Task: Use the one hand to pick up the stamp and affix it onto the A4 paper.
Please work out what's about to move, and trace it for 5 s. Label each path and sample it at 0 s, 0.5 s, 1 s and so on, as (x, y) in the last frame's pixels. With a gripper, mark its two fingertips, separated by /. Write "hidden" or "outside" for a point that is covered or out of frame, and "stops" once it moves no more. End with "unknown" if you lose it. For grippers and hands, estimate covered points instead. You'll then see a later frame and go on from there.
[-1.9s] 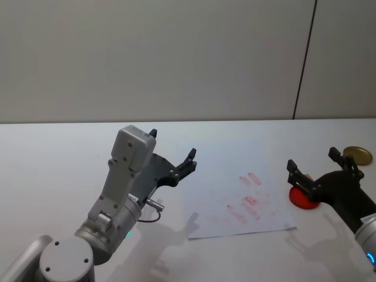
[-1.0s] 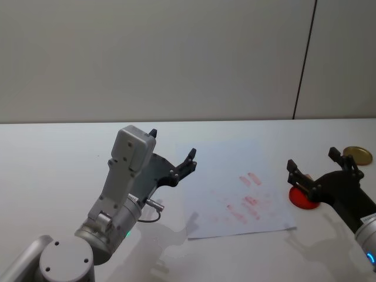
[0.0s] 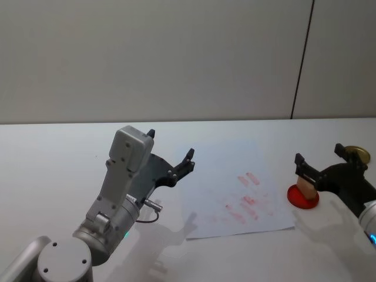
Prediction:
wooden stamp: (307, 186) (307, 186) (307, 186) (309, 187) (309, 187) (309, 187) (309, 188) (309, 189) (308, 190) (309, 190) (303, 168)
right gripper: (298, 155)/(338, 146) (299, 151)/(337, 144) (298, 147)/(335, 142) (299, 152)/(335, 147) (294, 162)/(329, 156) (289, 171)/(323, 164) (294, 176)/(318, 171) (298, 182)/(314, 177) (300, 186)/(311, 182) (301, 185)/(313, 182) (295, 163)/(307, 159)

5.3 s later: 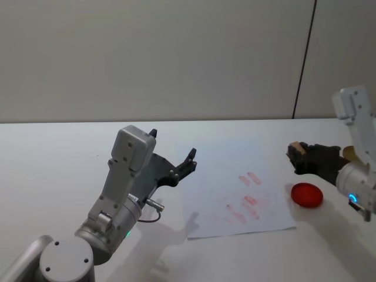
wooden stamp: (300, 156) (274, 168) (261, 181) (257, 186) (259, 187) (263, 188) (263, 183) (261, 170) (273, 139) (302, 152) (317, 170)
right gripper: (291, 150)/(303, 145) (266, 163)/(277, 158) (253, 177)/(264, 172) (250, 182)/(260, 176) (252, 183)/(263, 178) (255, 184)/(266, 179) (255, 179)/(266, 175) (253, 166)/(265, 162) (263, 135)/(276, 129) (292, 147)/(305, 142) (308, 166)/(321, 162)

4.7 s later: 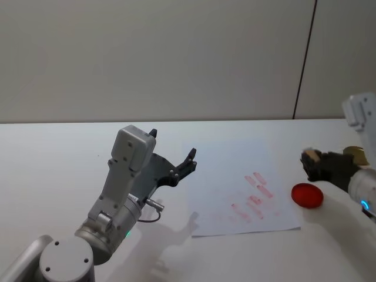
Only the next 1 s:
wooden stamp: (314, 163) (320, 176) (311, 181)
right gripper: (304, 157)/(317, 153) (311, 172)/(324, 167) (307, 173)/(323, 168)

